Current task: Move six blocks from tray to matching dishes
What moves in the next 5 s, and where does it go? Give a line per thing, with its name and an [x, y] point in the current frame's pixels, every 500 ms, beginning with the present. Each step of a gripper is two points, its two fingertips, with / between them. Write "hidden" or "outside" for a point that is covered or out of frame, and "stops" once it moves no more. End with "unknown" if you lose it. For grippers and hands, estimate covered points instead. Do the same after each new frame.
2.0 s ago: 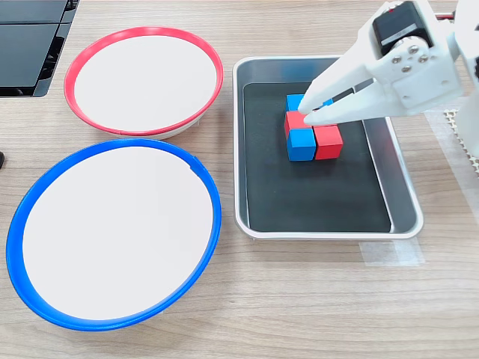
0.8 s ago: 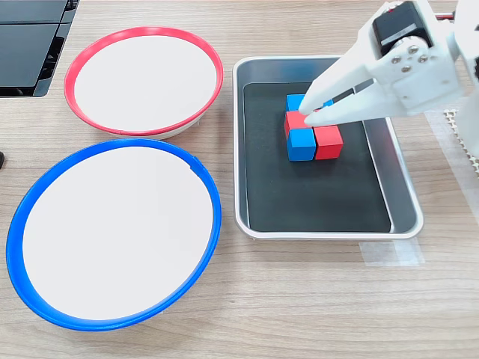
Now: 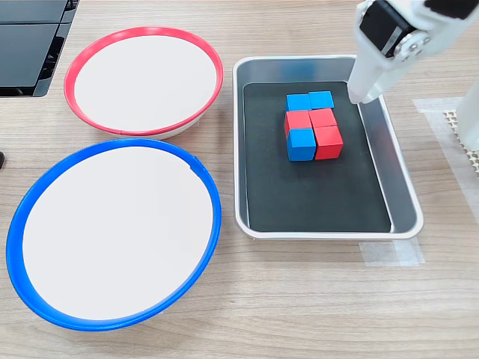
red block: [328, 142] [328, 142] [328, 142] [328, 142] [327, 133] [246, 119] [145, 103] [148, 104] [148, 105] [148, 105] hidden
red block: [298, 126] [270, 131] [262, 140] stops
red block: [323, 123] [292, 125] [283, 127] [281, 128] [281, 128] [281, 128] [281, 128] [281, 128] [283, 128] [290, 128] [290, 128]
blue block: [298, 108] [278, 105] [274, 105] [273, 105] [273, 105] [273, 105] [273, 105] [273, 105] [273, 105] [272, 100] [130, 161]
blue block: [321, 105] [303, 102] stops
gripper: [358, 103]/[358, 103] [305, 121]/[305, 121] [294, 110]/[294, 110] [313, 118]/[306, 137] [323, 133]/[323, 137] [219, 72]/[218, 72] [160, 74]/[130, 75] [266, 68]/[257, 74] [271, 96]/[258, 112] [275, 99]/[274, 101] [137, 158]/[136, 159]

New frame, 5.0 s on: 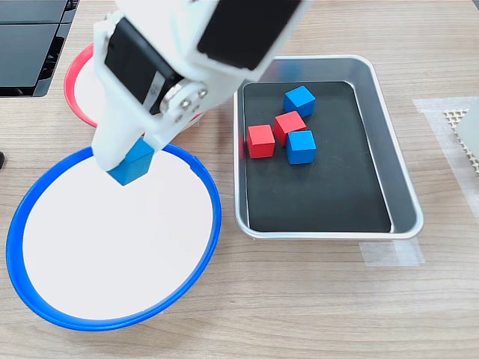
blue block: [130, 161] [112, 242] [112, 242] [112, 242] [112, 242] [112, 242] [112, 242] [112, 242] [107, 241] [85, 236] [85, 236]
blue block: [299, 102] [299, 102] [299, 102] [299, 102] [309, 104] [320, 107] [322, 103] [287, 115] [164, 211] [117, 246] [117, 246]
gripper: [137, 158]/[136, 159] [195, 129]/[192, 131] [320, 66]/[300, 79] [308, 86]/[289, 98] [308, 97]/[306, 98] [314, 74]/[308, 86] [324, 106]/[320, 121] [299, 88]/[299, 89] [178, 201]/[166, 209] [294, 106]/[294, 107] [276, 115]/[271, 133]

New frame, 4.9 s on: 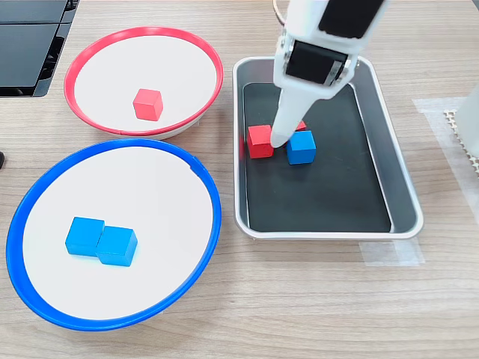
red block: [260, 141] [259, 137] [283, 122] [222, 112] [161, 102] [124, 96] stops
red block: [290, 128] [291, 128] [307, 126] [310, 125] [314, 124] [316, 123] [321, 124] [213, 73] [171, 68] [173, 93] [174, 98]
blue block: [301, 147] [301, 147] [311, 148] [315, 148] [320, 149] [323, 149] stops
gripper: [282, 117]/[276, 135] [262, 122]/[262, 140] [278, 122]/[278, 123] [191, 78]/[184, 80] [263, 74]/[260, 75] [328, 112]/[304, 114] [331, 126]/[318, 127] [206, 62]/[204, 62] [197, 67]/[174, 61] [305, 131]/[295, 140] [328, 141]/[321, 156]

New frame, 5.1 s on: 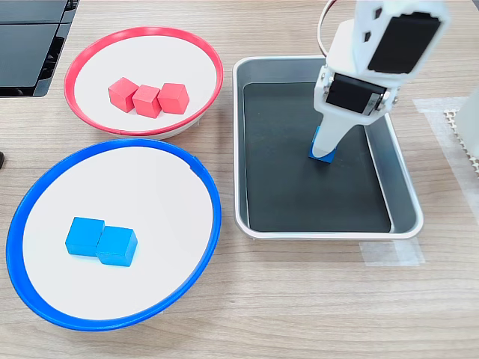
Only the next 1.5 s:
blue block: [323, 145] [260, 177] [197, 210] [147, 236]
gripper: [327, 140]/[324, 145] [179, 174]/[177, 174] [182, 148]/[165, 154] [263, 98]/[263, 98]

